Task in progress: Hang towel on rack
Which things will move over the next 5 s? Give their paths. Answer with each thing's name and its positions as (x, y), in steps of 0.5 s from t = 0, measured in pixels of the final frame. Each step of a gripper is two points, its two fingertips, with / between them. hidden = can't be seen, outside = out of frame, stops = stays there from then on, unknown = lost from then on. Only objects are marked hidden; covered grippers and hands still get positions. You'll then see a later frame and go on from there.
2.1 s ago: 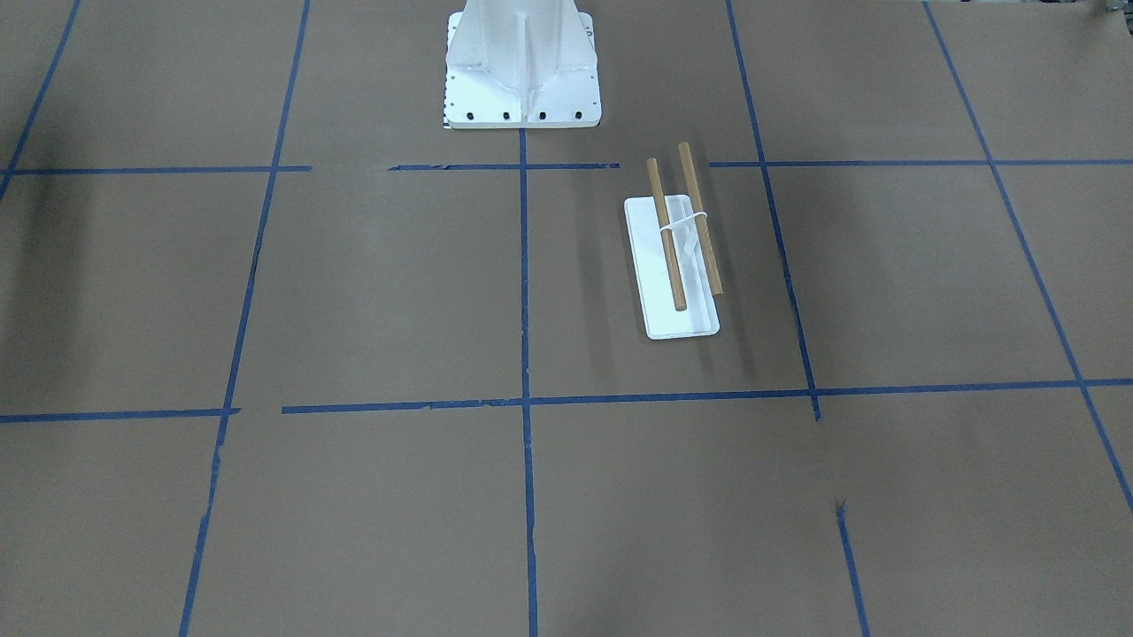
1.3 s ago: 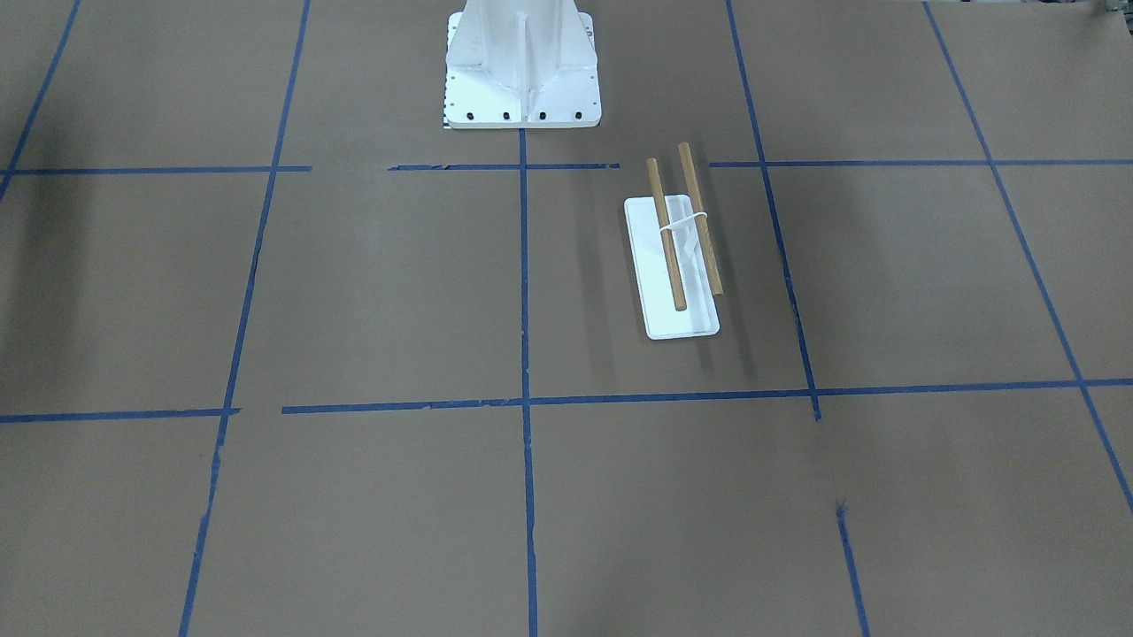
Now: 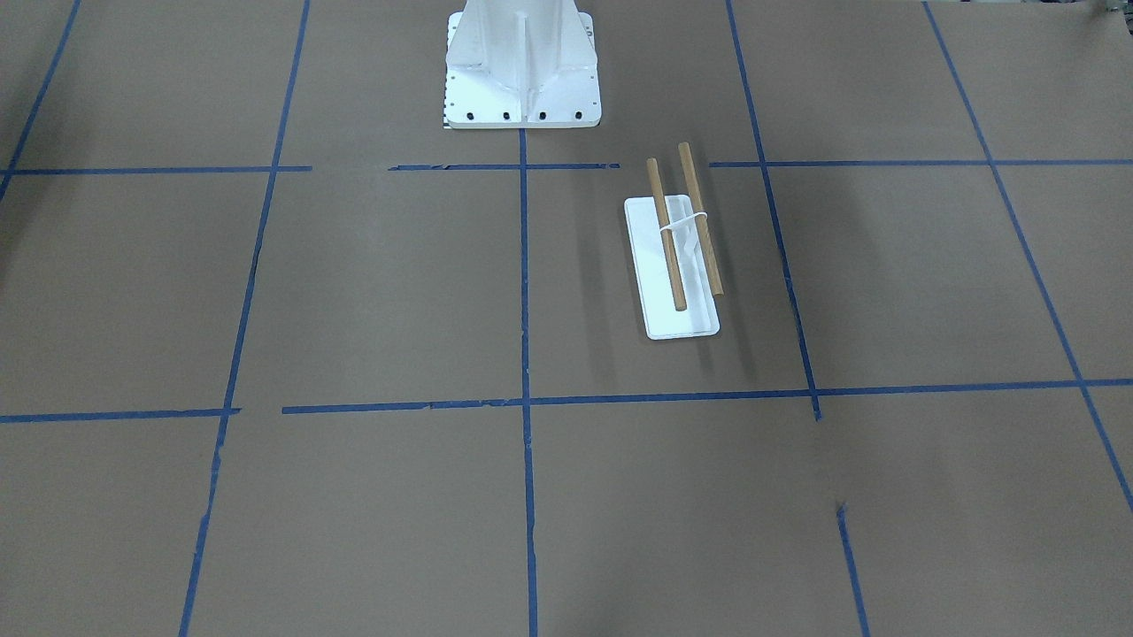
purple towel: hidden hidden hidden hidden hidden hidden (98, 320) (353, 299) (447, 281) (478, 262) (502, 248)
robot's left gripper: outside outside outside outside outside outside (1125, 265)/(1063, 244) (886, 258)/(837, 253) (701, 219)/(650, 230) (591, 211)/(537, 232) (535, 184)/(483, 205)
robot's right gripper: outside outside outside outside outside outside (80, 268)/(80, 268) (331, 219)/(331, 219) (448, 177)/(448, 177) (478, 154)/(478, 155) (504, 145)/(504, 145)

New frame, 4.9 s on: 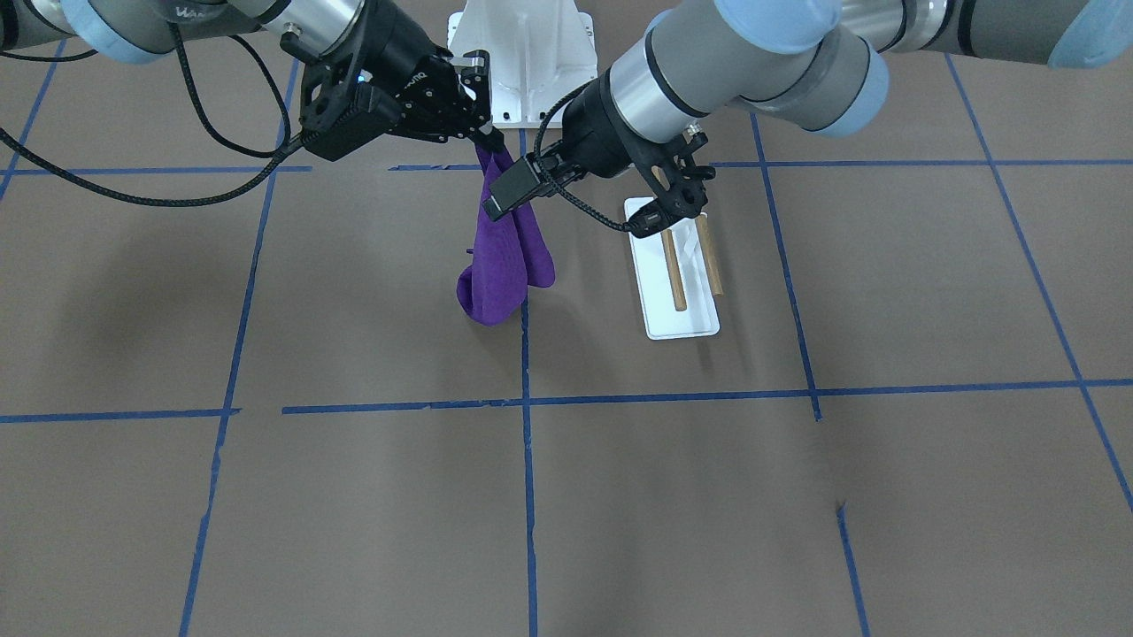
purple towel: (503, 248) (500, 249) (498, 249) (498, 246) (553, 241) (641, 237) (678, 243) (680, 247) (677, 251) stops
robot's left gripper: (543, 189)/(490, 211) (511, 176)/(473, 191) (490, 180)/(488, 181) (491, 180)/(489, 181) (555, 172)/(553, 172) (670, 178)/(668, 178) (761, 204)/(759, 204) (791, 219)/(789, 218) (801, 236)/(798, 236) (851, 257)/(806, 247) (994, 287)/(935, 267)
robot's right gripper: (500, 146)/(499, 146) (509, 143)/(508, 143) (505, 143)/(505, 144) (504, 137)/(469, 155) (411, 122)/(350, 154) (358, 152)/(299, 179) (350, 166)/(291, 191) (337, 173)/(278, 196) (318, 181)/(259, 203) (258, 208)/(201, 226) (93, 269)/(30, 280)

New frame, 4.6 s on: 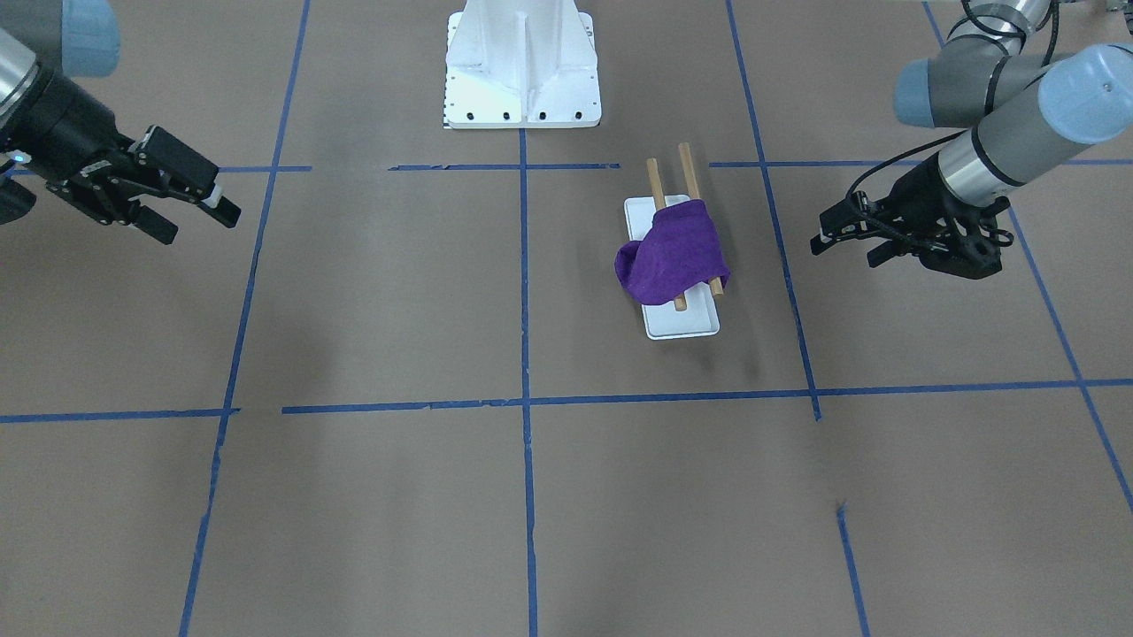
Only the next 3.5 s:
robot's left gripper: (868, 262)/(818, 249) (1044, 295)/(981, 273) outside/(1131, 285) outside outside outside outside outside
robot's right gripper: (229, 224)/(171, 240) (43, 281)/outside outside outside outside outside stops

